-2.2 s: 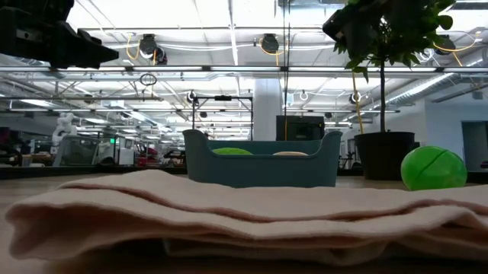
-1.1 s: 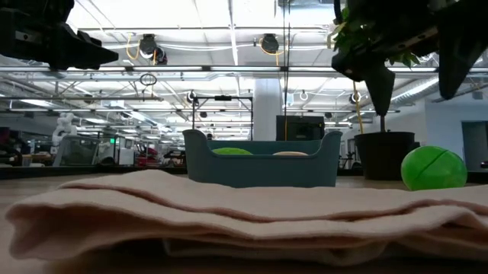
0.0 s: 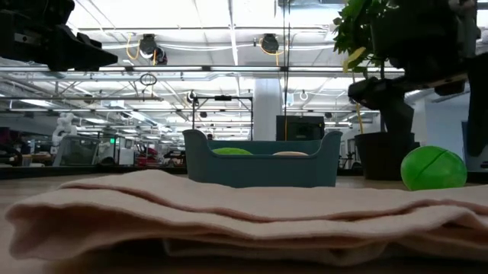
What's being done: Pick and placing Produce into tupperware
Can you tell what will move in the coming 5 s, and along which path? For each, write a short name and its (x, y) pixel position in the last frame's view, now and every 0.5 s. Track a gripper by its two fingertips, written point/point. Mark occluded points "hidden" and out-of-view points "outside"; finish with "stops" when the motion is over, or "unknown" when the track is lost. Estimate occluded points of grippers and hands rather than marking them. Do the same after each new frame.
green toy cabbage: (434, 170) (438, 170) (434, 169) (431, 164) (418, 140) (399, 90) (374, 60) (353, 57) (325, 48) (288, 55) (252, 62)
robot's right gripper: (463, 156)/(396, 155) (464, 174)/(396, 169) (458, 174)/(397, 168) (452, 173)/(399, 168) (434, 143)/(386, 144) (408, 74)/(369, 85) (385, 50)/(353, 63) (362, 48)/(334, 56) (332, 38)/(308, 47) (293, 38)/(269, 49) (249, 37)/(227, 48)

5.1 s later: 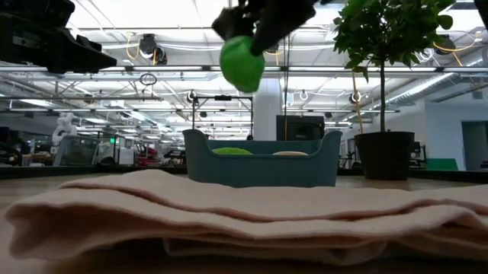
green toy cabbage: (242, 64) (239, 97) (251, 132) (231, 123) (228, 132) (230, 141) (230, 143) (230, 145) (238, 149) (242, 150) (247, 152)
blue plastic container: (262, 163) (262, 163) (259, 163) (256, 163) (255, 163) (246, 160) (239, 163) (237, 163) (242, 163) (246, 163) (252, 163)
light green toy vegetable: (231, 161) (231, 161) (226, 161) (223, 161) (220, 161) (207, 152) (209, 159) (208, 160) (215, 160) (218, 161) (225, 161)
beige toy potato: (291, 164) (291, 164) (288, 164) (285, 164) (284, 164) (274, 163) (268, 164) (268, 164) (275, 165) (280, 165) (286, 165)
robot's right gripper: (250, 56)/(226, 67) (254, 99)/(220, 100) (268, 135)/(228, 129) (249, 128)/(211, 119) (243, 134)/(210, 127) (241, 141)/(212, 137) (240, 142)/(214, 139) (239, 144)/(216, 142) (246, 149)/(224, 146) (251, 152)/(227, 148) (252, 152)/(230, 150)

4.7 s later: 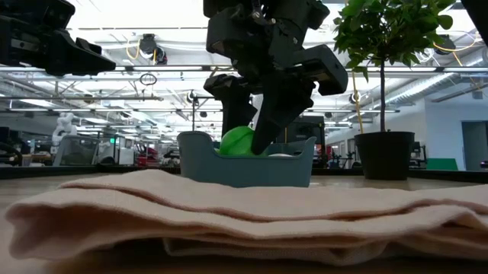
green toy cabbage: (243, 151) (249, 152) (250, 153) (251, 155) stops
blue plastic container: (246, 163) (255, 163) (257, 163) stops
light green toy vegetable: (219, 161) (230, 161) stops
beige toy potato: (281, 165) (289, 165) (291, 165) stops
robot's right gripper: (251, 152)/(227, 148) (258, 154)/(236, 152) (260, 156)/(238, 154) (260, 157)/(237, 155) (260, 156)/(239, 156) (260, 155)/(237, 156) (260, 155)/(238, 156) (262, 157)/(238, 156) (261, 155)/(238, 152) (257, 143)/(235, 141) (249, 132)/(231, 131)

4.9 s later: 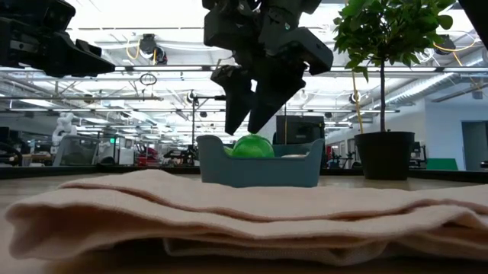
robot's right gripper: (250, 132)/(231, 131) (242, 132)/(237, 132) (239, 113)/(239, 113) (243, 48)/(243, 48) (253, 41)/(253, 41) (247, 60)/(247, 60) (242, 57)/(242, 57) (256, 111)/(256, 111) (268, 132)/(268, 132) (278, 138)/(278, 138) (280, 139)/(280, 139)

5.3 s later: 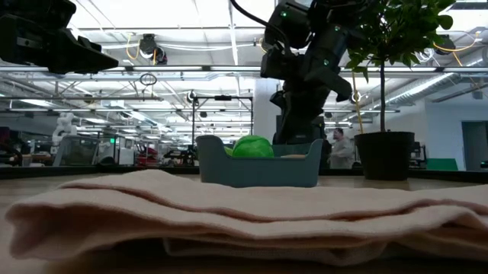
light green toy vegetable: (230, 160) (228, 159) (225, 159) (222, 159) stops
robot's left gripper: (117, 66)/(115, 66) (117, 66)/(115, 66) (117, 66)/(115, 66) (117, 67)/(115, 67) (116, 67)/(115, 67) (118, 65)/(116, 65) (122, 59)/(121, 59) (123, 44)/(123, 44) (119, 15)/(118, 15) (122, 28)/(122, 28) (118, 34)/(118, 34)
robot's right gripper: (277, 138)/(277, 138) (281, 142)/(281, 142) (283, 142)/(283, 142) (286, 143)/(286, 143) (279, 138)/(279, 138) (280, 86)/(280, 86) (300, 21)/(300, 21) outside outside (372, 5)/(372, 5) (374, 25)/(374, 25)

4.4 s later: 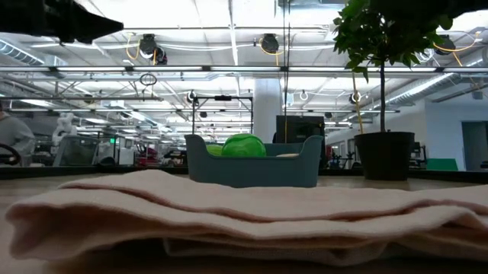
robot's left gripper: (123, 27)/(123, 27) (118, 32)/(118, 32) (118, 36)/(118, 35) (127, 59)/(127, 59) (118, 64)/(118, 64) (114, 71)/(114, 71) (115, 77)/(115, 77) (116, 84)/(116, 84) (116, 68)/(116, 68) stops
robot's right gripper: outside (376, 18)/(376, 18) (376, 26)/(376, 26) (372, 47)/(372, 47) (376, 45)/(376, 45) (378, 64)/(378, 64) stops

